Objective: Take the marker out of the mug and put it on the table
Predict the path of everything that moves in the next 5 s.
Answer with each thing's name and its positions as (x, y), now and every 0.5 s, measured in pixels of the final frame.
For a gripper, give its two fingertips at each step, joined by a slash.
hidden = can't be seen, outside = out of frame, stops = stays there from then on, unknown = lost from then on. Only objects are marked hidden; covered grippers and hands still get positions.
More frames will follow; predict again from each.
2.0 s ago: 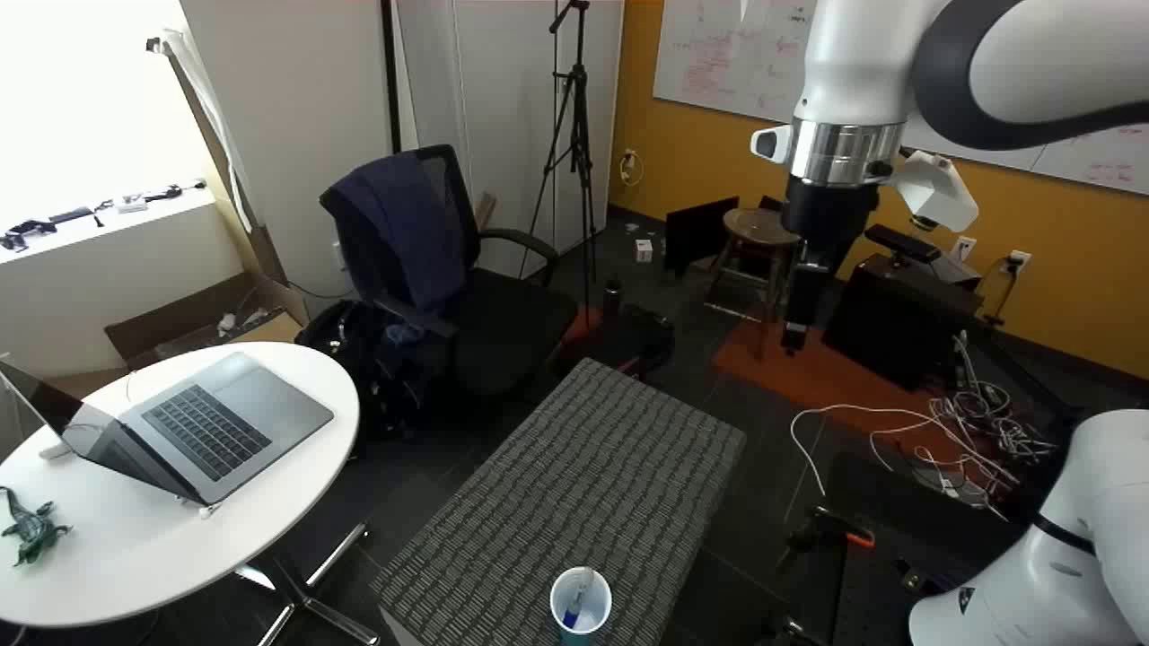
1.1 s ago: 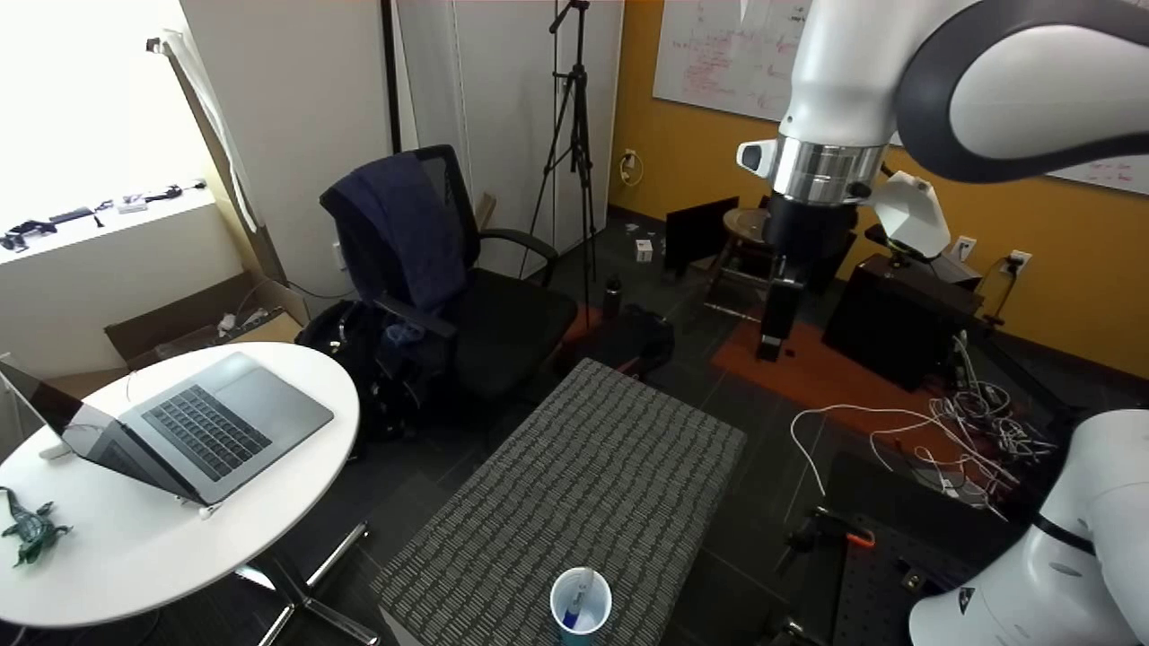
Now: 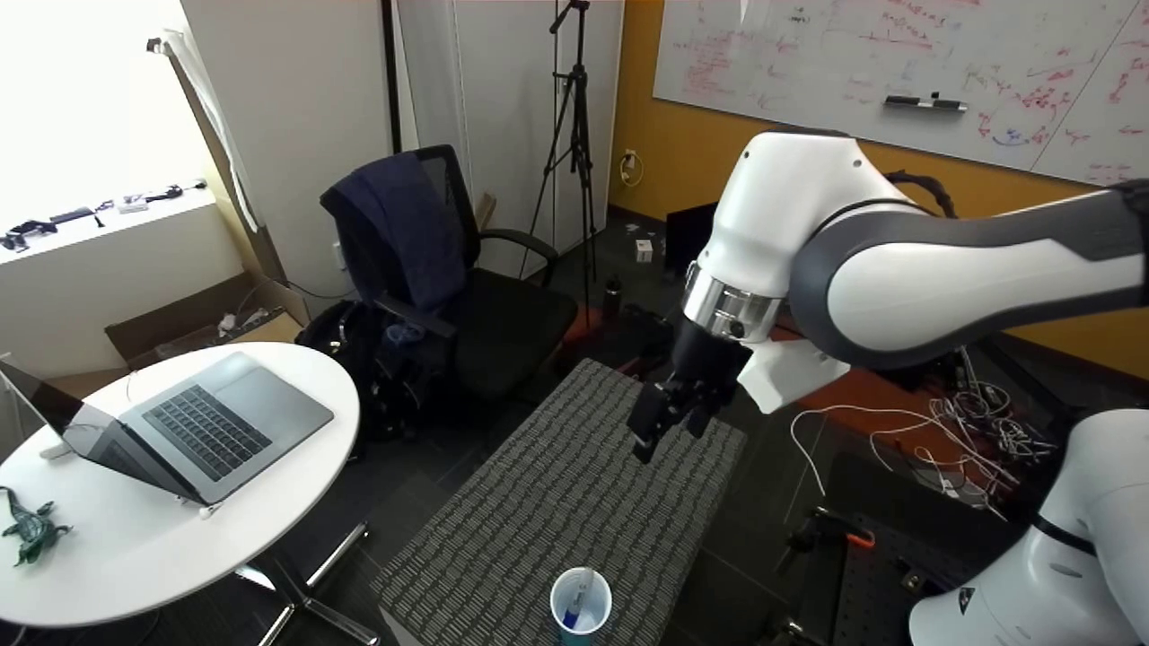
gripper: (688, 432)/(640, 455) (687, 435)/(639, 457) (674, 439)/(616, 449) (688, 502)/(626, 511) (681, 541)/(618, 545) (662, 572)/(600, 572) (642, 585)/(581, 582) (629, 583)/(572, 580) (625, 590)/(570, 586) stops

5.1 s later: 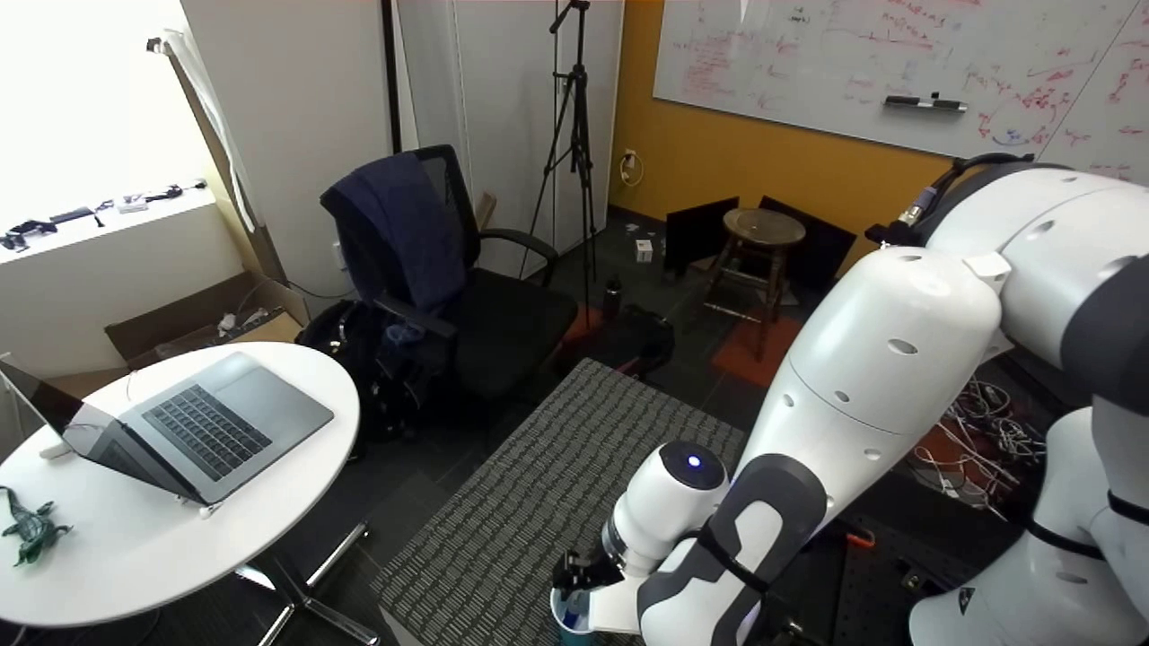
gripper: (617, 597)/(565, 592) (613, 602)/(571, 598) (609, 596)/(572, 593) (595, 591)/(565, 590) stops

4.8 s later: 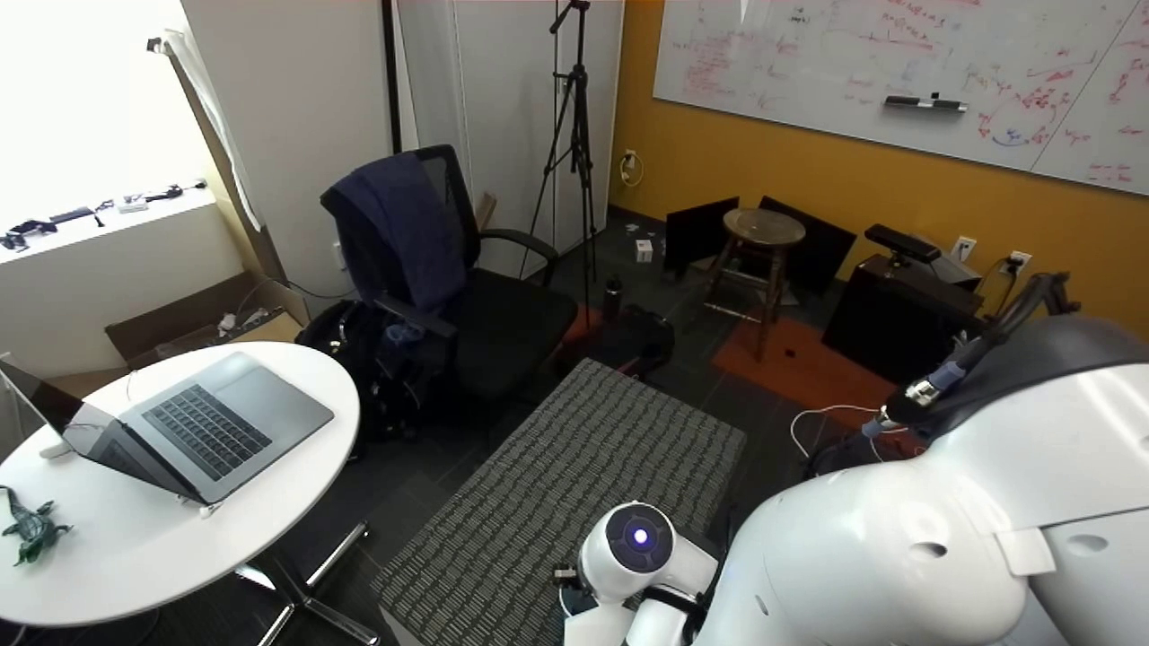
marker with blue cap: hidden hidden hidden (594, 589) hidden hidden hidden (589, 448) (590, 460) stops
gripper: (602, 582)/(574, 582) (591, 585)/(579, 584) (588, 581)/(575, 581) (592, 573)/(580, 573) (605, 538)/(592, 536) (621, 487)/(609, 483) (619, 449)/(609, 442) (614, 429)/(606, 421) (605, 433)/(597, 424) (618, 448)/(611, 439) (617, 438)/(610, 430)

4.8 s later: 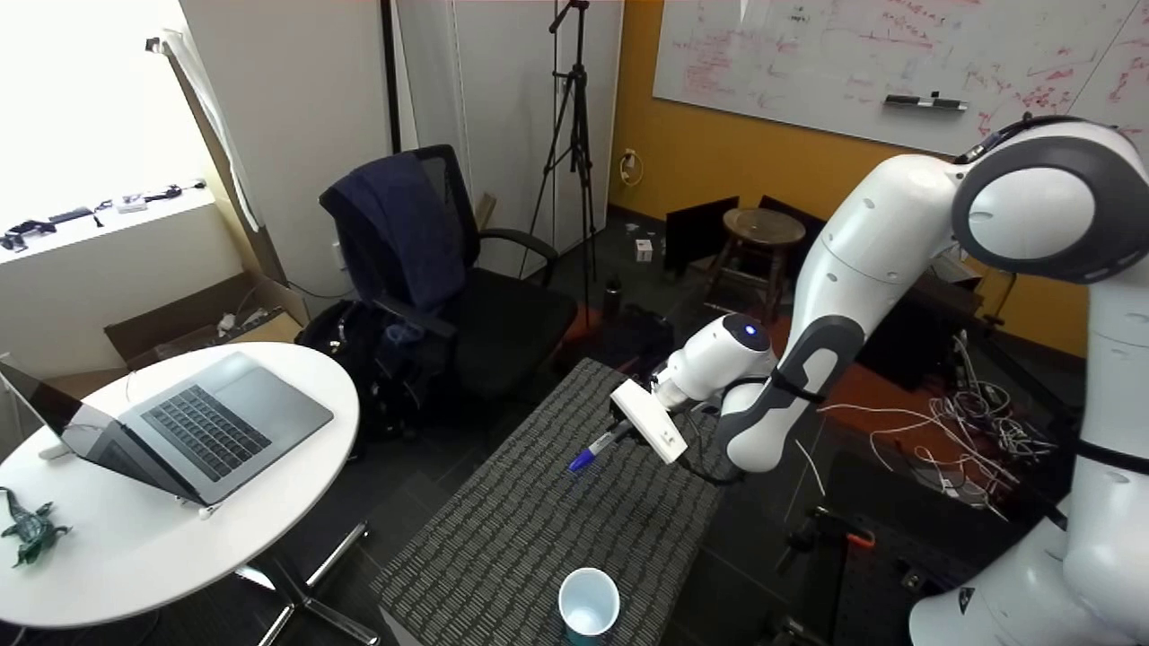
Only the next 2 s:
marker with blue cap: (594, 449) (594, 467) (600, 471) (606, 474) (612, 477)
gripper: (617, 437)/(610, 429) (616, 443)/(607, 430) (619, 449)/(594, 418) (605, 466)/(572, 430) (608, 467)/(573, 431)

